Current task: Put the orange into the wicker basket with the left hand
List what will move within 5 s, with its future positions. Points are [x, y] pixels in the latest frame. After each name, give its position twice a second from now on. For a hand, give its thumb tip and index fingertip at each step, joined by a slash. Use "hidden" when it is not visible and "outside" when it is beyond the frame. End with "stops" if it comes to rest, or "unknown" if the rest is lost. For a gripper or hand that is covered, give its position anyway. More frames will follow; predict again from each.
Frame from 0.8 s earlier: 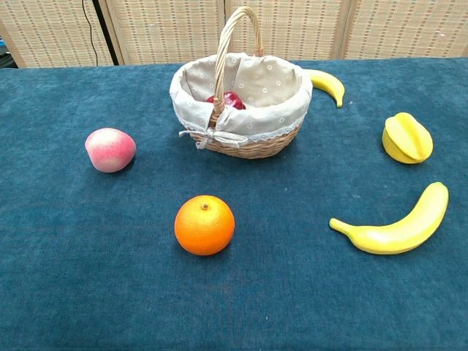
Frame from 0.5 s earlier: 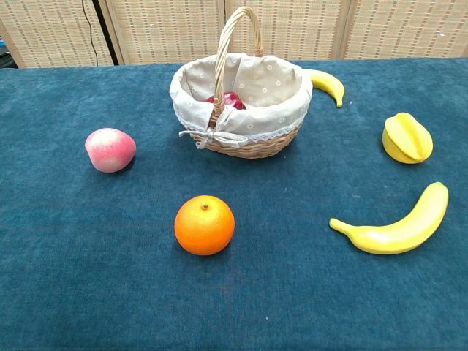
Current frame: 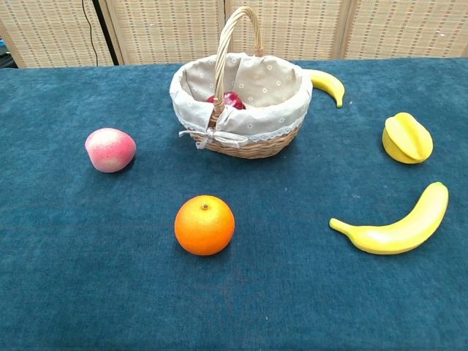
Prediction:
orange: [205, 225] [205, 225] [205, 225] [205, 225] [185, 199] [119, 137] [71, 65] [137, 45] [188, 58] [217, 73] [229, 74]
left robot hand: outside [0, 230]/[17, 99] [117, 254]/[169, 139] [184, 266]/[229, 170] [182, 223]/[209, 165] [129, 149]/[143, 114] [80, 69]/[89, 39] [145, 38]/[148, 17] [190, 56]/[192, 11] [161, 71]/[152, 4] [45, 74]/[18, 0]

